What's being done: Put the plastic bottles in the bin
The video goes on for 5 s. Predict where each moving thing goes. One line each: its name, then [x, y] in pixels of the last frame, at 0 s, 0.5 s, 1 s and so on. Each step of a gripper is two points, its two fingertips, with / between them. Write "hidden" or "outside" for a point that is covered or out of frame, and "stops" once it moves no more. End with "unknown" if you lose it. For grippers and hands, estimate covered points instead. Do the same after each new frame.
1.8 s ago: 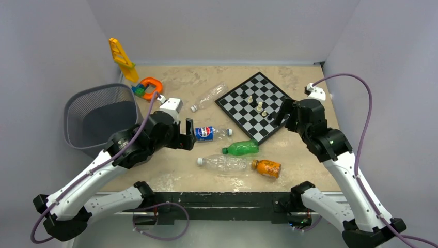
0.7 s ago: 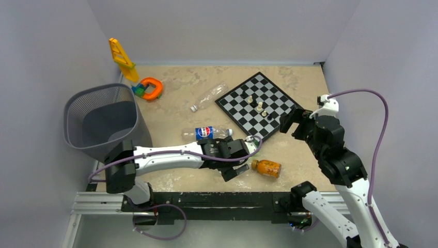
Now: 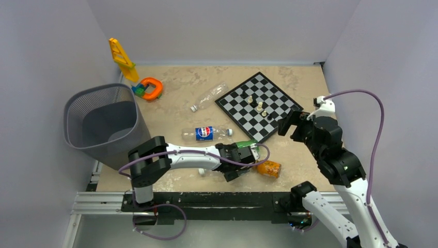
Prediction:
large clear plastic bottle: [225, 168] [215, 164] [183, 123] hidden hidden [114, 136] [114, 136] [114, 136] [114, 136] [114, 136] hidden
Pepsi bottle with blue label: [207, 134] [207, 134] [207, 134] [207, 134] [207, 134] [207, 134] [207, 134] [207, 135] [202, 127] [157, 98] [125, 105]
robot's left gripper: [221, 158]/[228, 173] [215, 157]/[220, 166] [176, 108]/[187, 113] [97, 94]/[113, 91] [88, 97]/[118, 91] [141, 83]/[169, 90] [201, 120]/[213, 135] [204, 128]/[214, 142] [206, 130]/[210, 136] [164, 77]/[175, 81] [95, 93]/[114, 89]
robot's right gripper: [279, 120]/[300, 124] [277, 120]/[299, 123] [274, 117]/[295, 120] [273, 113]/[293, 115] [268, 114]/[287, 115] [276, 115]/[295, 116] [279, 116]/[298, 119] [281, 119]/[301, 123] stops

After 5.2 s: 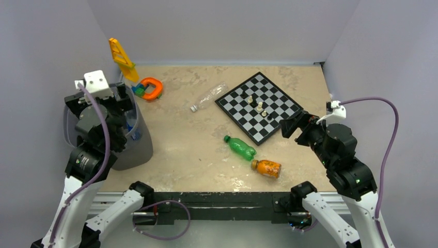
Pepsi bottle with blue label: [131, 131] [127, 143] stops
slim clear plastic bottle: [209, 97] [209, 97] [209, 97] [210, 97] [211, 94] [203, 86] [177, 58] hidden [107, 130] hidden hidden
robot's left gripper: [85, 97]/[117, 89] [146, 73]/[173, 79] [200, 92]/[218, 102] [198, 92]/[215, 100] [204, 96]/[215, 101] [199, 89]/[208, 92] [114, 80]/[131, 79] [97, 107]/[126, 103] [101, 88]/[134, 86] [153, 102]/[179, 104] [153, 112]/[179, 111]
robot's right gripper: [281, 120]/[301, 125] [281, 122]/[301, 127] [281, 123]/[301, 127] [278, 121]/[298, 125] [275, 119]/[295, 123] [273, 118]/[293, 122] [271, 119]/[290, 122] [267, 127]/[286, 130] [254, 143]/[270, 146] [237, 149]/[254, 148] [234, 155]/[241, 154]

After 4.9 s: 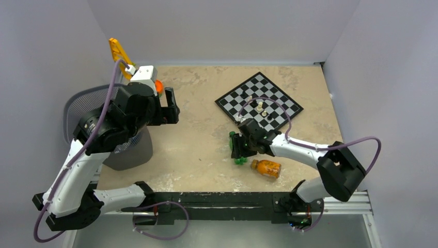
Pepsi bottle with blue label: [127, 143] hidden hidden hidden hidden hidden [127, 138] hidden [123, 133] hidden hidden
green plastic bottle: [237, 148] [231, 128] [225, 132] [225, 132] hidden hidden hidden [128, 140] [128, 140] [128, 140] hidden
orange juice bottle: [267, 168] [267, 168] [267, 168] [267, 168] [267, 168] [267, 168] [267, 168] [267, 168] [267, 168] [272, 171] [254, 137]
robot's left gripper: [152, 110]/[178, 110] [176, 120]/[197, 116] [202, 116]/[220, 110] [218, 113]/[222, 112] [173, 91]/[181, 90] [104, 99]/[114, 96] [98, 110]/[107, 106] [95, 111]/[124, 101] [100, 109]/[129, 100] [124, 111]/[151, 107] [175, 118]/[195, 124]
robot's right gripper: [234, 156]/[242, 154] [228, 141]/[235, 137] [223, 144]/[230, 138] [223, 143]/[231, 136] [235, 126]/[253, 118] [258, 145]/[279, 151] [266, 160]/[284, 173] [267, 157]/[279, 176] [264, 162]/[271, 182] [268, 163]/[273, 177] [249, 133]/[258, 141]

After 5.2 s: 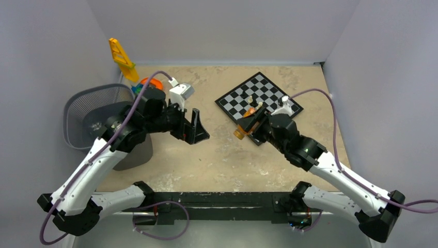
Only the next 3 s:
orange juice bottle: [246, 123] [232, 116] [228, 114] [167, 105] [96, 94] [111, 114] [132, 131]
robot's left gripper: [193, 126]/[209, 135] [211, 127]/[225, 136] [222, 127]/[230, 131] [210, 128]/[217, 130] [105, 106]/[116, 100] [95, 125]/[120, 112] [104, 121]/[129, 108]
robot's right gripper: [239, 121]/[249, 127] [222, 116]/[232, 120] [219, 116]/[228, 119] [232, 107]/[243, 113] [267, 98]/[279, 107] [258, 107]/[274, 112] [251, 116]/[270, 118]

